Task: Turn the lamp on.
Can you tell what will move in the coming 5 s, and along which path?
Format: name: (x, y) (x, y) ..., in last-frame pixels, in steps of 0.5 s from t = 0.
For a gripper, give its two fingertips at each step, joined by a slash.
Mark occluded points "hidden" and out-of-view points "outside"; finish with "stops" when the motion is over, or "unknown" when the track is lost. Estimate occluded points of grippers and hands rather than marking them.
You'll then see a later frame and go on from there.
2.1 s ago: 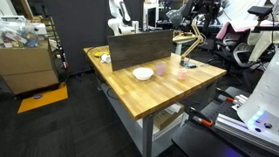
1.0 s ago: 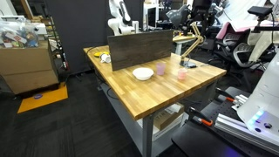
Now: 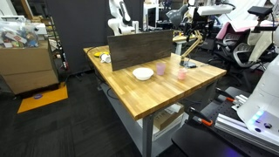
gripper: (202, 40)/(188, 41) (204, 40)/(190, 42) (210, 45)/(196, 47) (210, 45)/(195, 47) (206, 51)/(192, 53) (202, 55)/(189, 57) (201, 55)/(189, 57) (200, 60)/(189, 61) (200, 60)/(188, 62) (202, 60)/(190, 62) (201, 64)/(190, 66)

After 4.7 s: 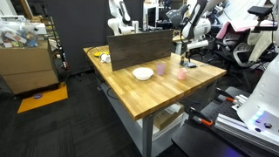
gripper: (202, 60)/(190, 62) (201, 65)/(190, 67) (196, 66)/(191, 67) (193, 66)/(193, 66) (192, 66)/(192, 66) (194, 65)/(194, 65) stops

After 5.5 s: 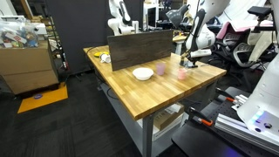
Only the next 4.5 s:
gripper: (194, 64)/(194, 64) (196, 64)/(195, 64) (196, 63)/(196, 63) (196, 64)/(196, 64) (194, 65)/(194, 65) (194, 65)/(194, 65) (194, 65)/(194, 65) (194, 65)/(193, 65) (199, 61)/(199, 61) (208, 59)/(205, 59)

